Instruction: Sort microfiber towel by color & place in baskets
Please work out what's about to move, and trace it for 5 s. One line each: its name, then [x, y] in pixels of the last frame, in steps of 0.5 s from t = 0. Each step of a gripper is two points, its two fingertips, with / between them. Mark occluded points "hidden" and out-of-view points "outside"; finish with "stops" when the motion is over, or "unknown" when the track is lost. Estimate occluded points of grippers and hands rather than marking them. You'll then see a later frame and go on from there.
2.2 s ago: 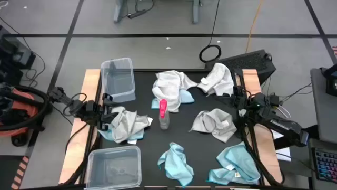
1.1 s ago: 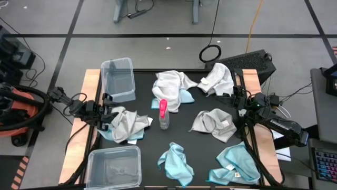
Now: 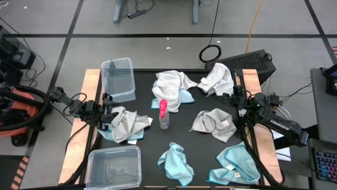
robot's right gripper: [218, 98]/[214, 97] [218, 95]/[214, 94] [228, 92]/[222, 89] [225, 80]/[220, 74] [209, 91]/[205, 84] [210, 119]/[206, 111] [213, 136]/[209, 127] [205, 138]/[205, 129] [218, 166]/[219, 157] [234, 170]/[236, 161] [211, 170]/[214, 160]

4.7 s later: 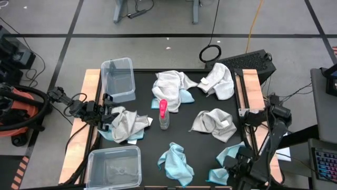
light blue microfiber towel: [176, 165] [176, 165] [174, 167] [173, 166] [164, 154] [150, 150] [139, 153] [132, 158] [126, 160] [124, 165] [123, 168]
robot's right gripper: [232, 170]/[236, 160] [195, 165]/[198, 155] [175, 168]/[175, 158] [175, 161]/[175, 160] [167, 152]/[167, 152] [153, 144]/[153, 144] [144, 148]/[144, 148] [130, 151]/[130, 151] [125, 154]/[125, 154] [128, 158]/[125, 154] [129, 157]/[125, 151]

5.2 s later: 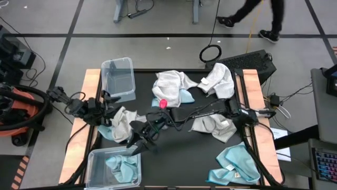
grey microfiber towel: [128, 124] [128, 124] [128, 124] [128, 124] [129, 124] [130, 125] [136, 124] [126, 106] [110, 72] [104, 73] [110, 80]
robot's left gripper: [120, 99]/[121, 107] [114, 87]/[116, 96] [118, 110]/[118, 118] [122, 122]/[122, 130] [124, 122]/[126, 128] [130, 127]/[130, 127] [133, 120]/[133, 120] [123, 90]/[123, 90] [99, 55]/[99, 55] [95, 54]/[95, 54] [104, 65]/[104, 65]
robot's right gripper: [132, 154]/[127, 147] [151, 142]/[148, 134] [186, 127]/[185, 119] [204, 123]/[204, 113] [210, 126]/[210, 117] [212, 129]/[212, 119] [212, 128]/[211, 117] [211, 125]/[210, 115] [211, 125]/[210, 115] [210, 123]/[209, 113] [208, 123]/[207, 113]

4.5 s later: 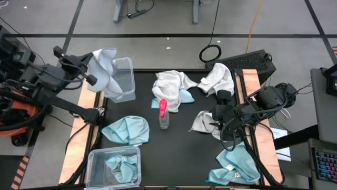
grey microfiber towel: [104, 73] [110, 80] [116, 87] [118, 92] [119, 95] [120, 96] [120, 95] [120, 95] [122, 91] [123, 81] [118, 76]
robot's left gripper: [95, 54]/[95, 54] [104, 65]/[104, 65] [112, 71]/[112, 71] [110, 72]/[114, 75] [129, 84]/[131, 92] [129, 96]/[127, 103] [128, 99]/[126, 105] [126, 95]/[125, 97] [130, 90]/[130, 90] [116, 66]/[116, 66] [107, 59]/[107, 59]

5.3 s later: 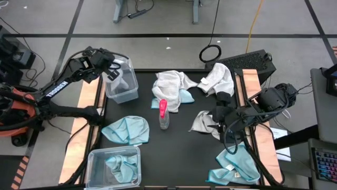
grey microfiber towel: [117, 78] [118, 85] [121, 87] stops
robot's left gripper: [107, 59]/[107, 59] [113, 71]/[114, 71] [117, 71]/[123, 76] [132, 70]/[136, 76] [137, 77]/[138, 85] [137, 84]/[138, 92] [136, 90]/[136, 98] [135, 93]/[134, 102] [132, 92]/[130, 101] [131, 88]/[130, 97] [130, 83]/[131, 93]
robot's right gripper: [208, 125]/[208, 115] [208, 125]/[208, 114] [209, 125]/[208, 114] [208, 122]/[209, 112] [213, 126]/[215, 117] [222, 127]/[225, 120] [225, 128]/[229, 121] [226, 126]/[230, 120] [223, 118]/[228, 112] [221, 110]/[226, 104] [218, 103]/[224, 97]

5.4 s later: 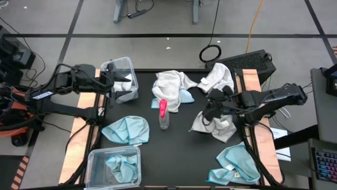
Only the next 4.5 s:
white microfiber towel: [171, 88] [171, 88] [171, 88] [170, 89] [169, 89] [168, 85] [170, 77] [160, 72] [142, 69] [125, 67]
robot's left gripper: [131, 81]/[132, 91] [132, 80]/[132, 90] [132, 82]/[132, 92] [134, 83]/[135, 93] [140, 85]/[140, 95] [145, 78]/[146, 88] [160, 68]/[163, 81] [168, 70]/[171, 77] [155, 61]/[155, 61] [124, 58]/[124, 59]
robot's right gripper: [204, 103]/[209, 97] [191, 101]/[195, 95] [179, 102]/[182, 96] [174, 95]/[178, 91] [171, 92]/[172, 91] [167, 75]/[168, 75] [168, 60]/[168, 60] [166, 63]/[166, 63] [169, 73]/[169, 70] [177, 86]/[179, 78]

